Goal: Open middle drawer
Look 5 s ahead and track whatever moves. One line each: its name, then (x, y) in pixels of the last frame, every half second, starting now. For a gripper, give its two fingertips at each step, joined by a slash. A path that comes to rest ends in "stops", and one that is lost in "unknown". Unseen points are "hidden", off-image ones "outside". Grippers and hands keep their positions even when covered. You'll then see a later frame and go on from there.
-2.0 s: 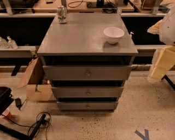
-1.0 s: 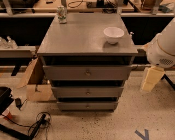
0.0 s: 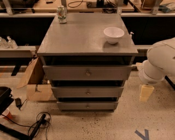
robot gripper: (143, 102)/(136, 65) (139, 105)/(133, 68) (129, 113)/(122, 79) (124, 113)/(117, 82) (119, 113)/(112, 85) (118, 112)/(111, 84) (115, 110)/(109, 83) (113, 108)/(108, 83) (112, 106)/(107, 83) stops

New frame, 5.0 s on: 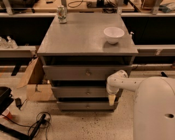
robot gripper: (111, 106)/(107, 84) (110, 101)/(108, 88) (109, 97)/(108, 92) (109, 96)/(108, 92) (109, 96)/(108, 93) (109, 96)/(108, 93) (109, 96)/(108, 93) (109, 96)/(108, 93) (109, 96)/(108, 93) (110, 99)/(108, 91) (111, 107)/(107, 85)

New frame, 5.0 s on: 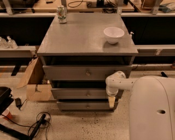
grey wooden drawer with knob: (87, 91) (87, 91) (87, 92) (87, 94) (87, 95) stops
robot gripper: (111, 107)/(107, 85) (110, 105)/(107, 87) (110, 102)/(109, 91) (111, 100)/(110, 96) (111, 102)/(110, 98) (112, 102)/(111, 98) (112, 102)/(111, 98) (112, 102)/(111, 98) (112, 102)/(111, 98) (113, 105)/(111, 95) (114, 110)/(110, 90)

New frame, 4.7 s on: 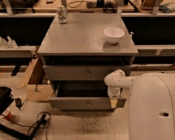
grey wooden drawer with knob: (87, 96) (87, 96) (87, 96) (87, 96) (87, 98) (87, 100) (87, 101) (88, 101) (88, 102) stops
robot gripper: (113, 108)/(110, 92) (114, 111)/(110, 89) (114, 113)/(110, 91) (114, 114)/(110, 96) (114, 113)/(112, 102) (114, 112)/(113, 107) (115, 113)/(114, 109) (117, 114)/(116, 110) (117, 116)/(116, 112) stops

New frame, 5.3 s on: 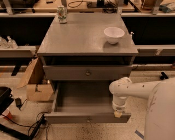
robot gripper: (117, 117)/(116, 113) (117, 120)/(115, 109) (118, 122)/(114, 101) (118, 117)/(114, 97) (116, 103)/(115, 100) (114, 102)/(113, 99) (112, 101)/(112, 99) (110, 104)/(109, 102) (107, 109)/(106, 106) (106, 113)/(105, 110) (107, 116)/(106, 113)

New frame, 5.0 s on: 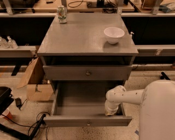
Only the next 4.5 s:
robot gripper: (107, 116)/(106, 113) (110, 117)/(109, 114) (110, 117)/(109, 114) (110, 117)/(109, 113) (111, 119)/(108, 110) (111, 120)/(107, 106) (112, 122)/(106, 103) (112, 120)/(108, 105) (113, 111)/(111, 102) (115, 103)/(113, 99)

